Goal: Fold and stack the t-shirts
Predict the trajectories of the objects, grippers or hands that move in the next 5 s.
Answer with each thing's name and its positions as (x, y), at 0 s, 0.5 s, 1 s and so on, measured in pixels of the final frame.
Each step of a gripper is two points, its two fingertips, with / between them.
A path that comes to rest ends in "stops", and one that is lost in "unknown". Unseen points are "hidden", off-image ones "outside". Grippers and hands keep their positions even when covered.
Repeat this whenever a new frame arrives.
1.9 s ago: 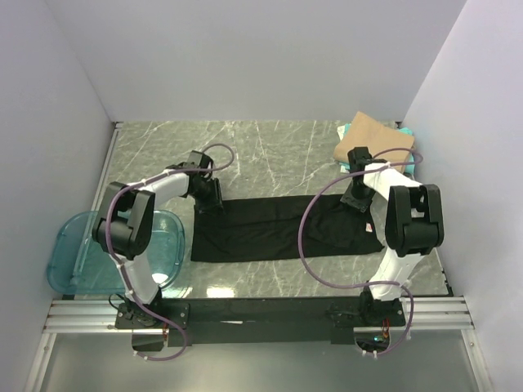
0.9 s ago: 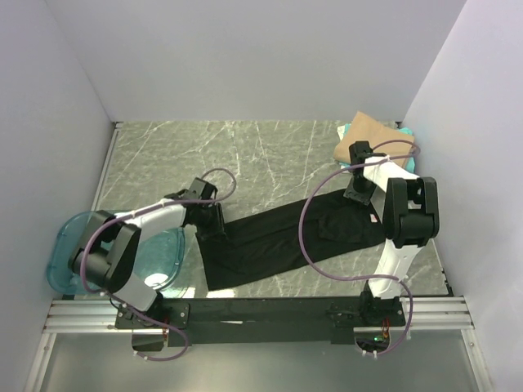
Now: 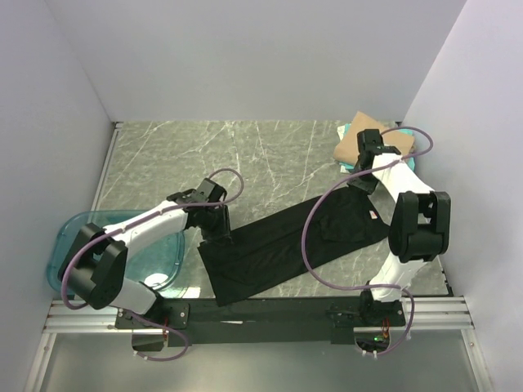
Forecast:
black t-shirt: (289, 244) (289, 244) (285, 245) (281, 245) (279, 244) (279, 244) (279, 244) (279, 244) (279, 244) (274, 241) (268, 237)
robot's left gripper: (225, 244)/(233, 242) (223, 259)/(231, 257) (222, 262)/(230, 260) (220, 268)/(227, 266) (218, 268)/(226, 266) (224, 254)/(232, 252) (224, 256)/(232, 254) (223, 261)/(230, 259) stops
robot's right gripper: (355, 189)/(364, 193) (342, 200)/(351, 203) (331, 196)/(337, 198) (312, 182)/(318, 184) (306, 173)/(312, 174) (324, 170)/(332, 173) (332, 179)/(340, 182) (331, 172)/(336, 174) (330, 173)/(333, 173) (317, 165)/(317, 165) (295, 156)/(295, 156)

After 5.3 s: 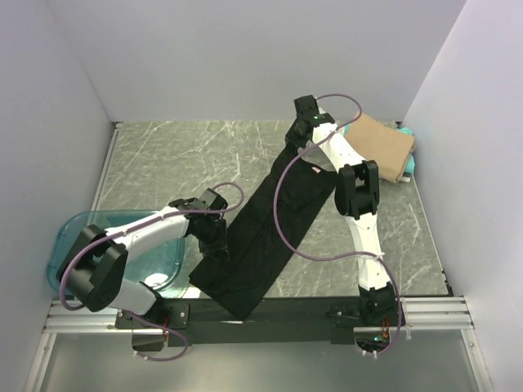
robot's left gripper: (222, 260)/(229, 258) (224, 255)/(232, 254) (228, 257)/(235, 256) (234, 260)/(240, 258) (236, 261)/(242, 260) (239, 264)/(244, 263) (245, 265)/(250, 264) (249, 264)/(255, 264) (230, 255)/(237, 254) (220, 263)/(227, 262) (218, 266)/(225, 265)
robot's right gripper: (287, 144)/(288, 145) (296, 137)/(311, 144) (302, 178)/(316, 184) (298, 186)/(312, 192) (291, 175)/(304, 181) (285, 168)/(297, 173) (284, 166)/(296, 171) (287, 161)/(299, 167) (302, 154)/(317, 160) (276, 272)/(292, 276) (258, 299)/(277, 302)

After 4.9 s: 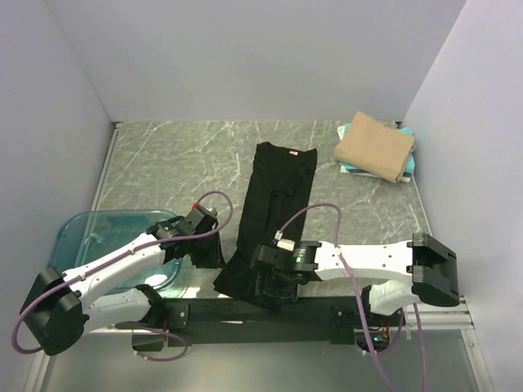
black t-shirt: (270, 225) (270, 225) (270, 225) (270, 225) (274, 225) (278, 225) (278, 225) (278, 225) (278, 225) (279, 219) (279, 209)
robot's left gripper: (218, 266)/(225, 265) (220, 266)/(227, 265) (220, 266)/(227, 265) (220, 267)/(226, 266) (226, 280)/(234, 278) (229, 298)/(242, 296) (234, 303)/(244, 301) (235, 302)/(241, 301) (239, 297)/(239, 297) (243, 282)/(243, 282) (245, 259)/(245, 259)
robot's right gripper: (258, 297)/(277, 301) (266, 303)/(284, 307) (267, 306)/(282, 310) (276, 309)/(276, 309) (298, 307)/(298, 307) (300, 307)/(300, 307) (300, 308)/(300, 308) (300, 308)/(300, 308) (301, 307)/(301, 307) (303, 287)/(303, 287) (309, 258)/(309, 258)

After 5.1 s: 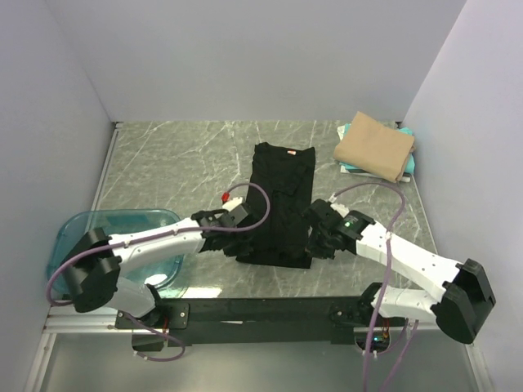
black t-shirt: (279, 207) (279, 201) stops
robot's left gripper: (247, 252)/(247, 252) (249, 221)/(249, 221) (250, 199)/(250, 199) (239, 192)/(259, 188) (237, 219)/(255, 215) (245, 228)/(261, 225) (245, 228)/(262, 225) (245, 228)/(261, 225) (239, 231)/(257, 228) (234, 228)/(252, 225) (228, 235)/(246, 231)
robot's right gripper: (310, 253)/(310, 253) (313, 223)/(313, 223) (310, 201)/(310, 201) (301, 177)/(314, 181) (293, 199)/(304, 202) (282, 208)/(293, 210) (281, 198)/(291, 200) (290, 166)/(300, 170) (303, 196)/(314, 200) (300, 240)/(311, 243) (299, 245)/(309, 248)

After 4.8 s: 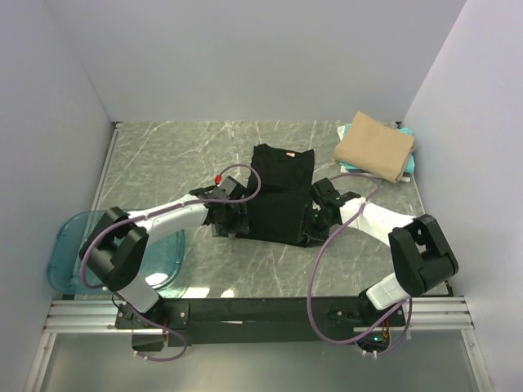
black t-shirt: (278, 197) (278, 197) (278, 197) (278, 197) (278, 197) (277, 198) (276, 200) (273, 213) (272, 226) (273, 220) (274, 216)
robot's left gripper: (228, 235)/(246, 232) (227, 237)/(245, 233) (228, 239)/(241, 236) (233, 237)/(243, 235) (240, 236)/(240, 236) (237, 237)/(237, 237) (238, 239)/(238, 239) (238, 253)/(238, 253) (238, 262)/(238, 262) (237, 235)/(237, 235) (237, 221)/(237, 221)
robot's right gripper: (297, 241)/(307, 245) (301, 246)/(304, 247) (302, 246)/(302, 246) (302, 246)/(302, 246) (302, 246)/(302, 246) (306, 245)/(306, 245) (310, 245)/(310, 245) (313, 251)/(313, 251) (320, 248)/(320, 248) (320, 223)/(320, 223) (319, 201)/(319, 201)

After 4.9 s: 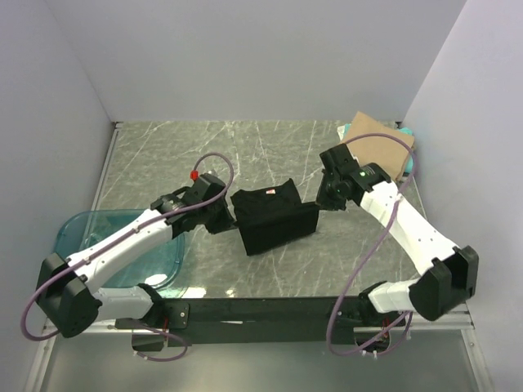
black t-shirt: (275, 217) (274, 213) (273, 210) (272, 209) (272, 208) (272, 208) (272, 208) (273, 208) (275, 208) stops
robot's left gripper: (237, 225)/(237, 225) (234, 211)/(234, 211) (231, 203)/(231, 203) (231, 198)/(231, 198) (217, 201)/(236, 192) (220, 211)/(238, 202) (228, 211)/(244, 203) (240, 204)/(246, 200) (245, 203)/(245, 203) stops
robot's right gripper: (320, 206)/(320, 206) (313, 188)/(313, 188) (305, 178)/(305, 178) (304, 179)/(304, 179) (290, 169)/(312, 173) (293, 189)/(313, 193) (301, 190)/(319, 195) (302, 193)/(318, 199) (298, 193)/(312, 199) (292, 193)/(304, 198) (290, 199)/(290, 199)

